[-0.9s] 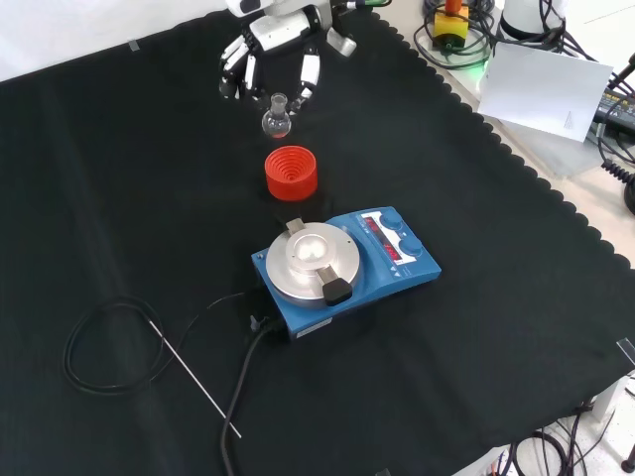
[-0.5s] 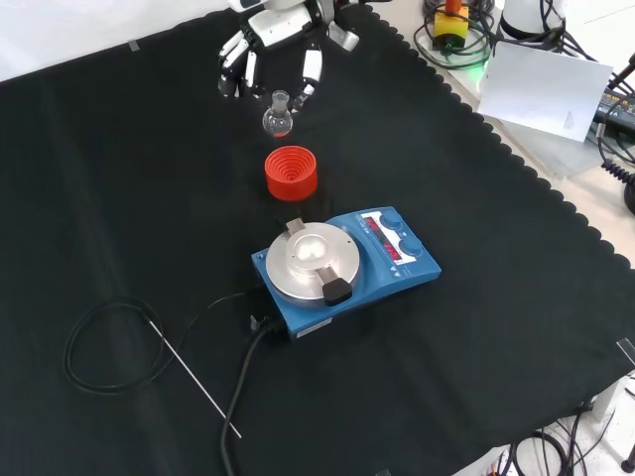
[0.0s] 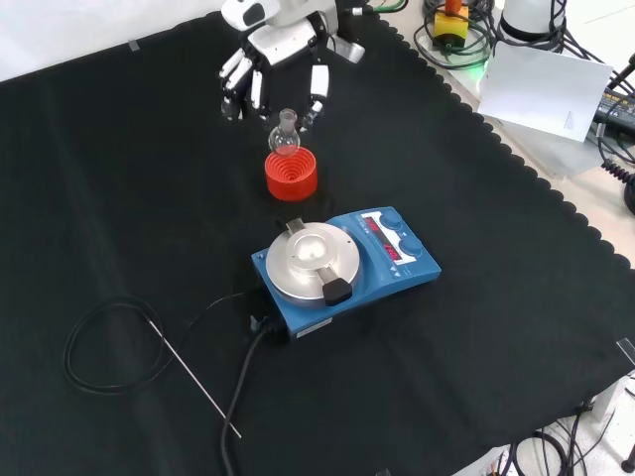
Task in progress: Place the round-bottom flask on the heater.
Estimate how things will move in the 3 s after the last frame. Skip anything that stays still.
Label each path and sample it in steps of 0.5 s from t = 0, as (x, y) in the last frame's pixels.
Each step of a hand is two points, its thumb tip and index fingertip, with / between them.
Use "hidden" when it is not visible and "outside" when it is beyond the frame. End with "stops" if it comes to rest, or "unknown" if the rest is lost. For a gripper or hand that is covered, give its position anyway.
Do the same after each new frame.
clear glass round-bottom flask: (285, 136) (281, 172) (298, 213) (306, 229) (308, 237) (309, 241) (309, 243)
white and black robot hand: (303, 127)/(272, 122) (300, 162)/(266, 158) (318, 202)/(283, 204) (326, 217)/(292, 220) (328, 223)/(293, 228) (327, 223)/(293, 230) (323, 225)/(286, 232)

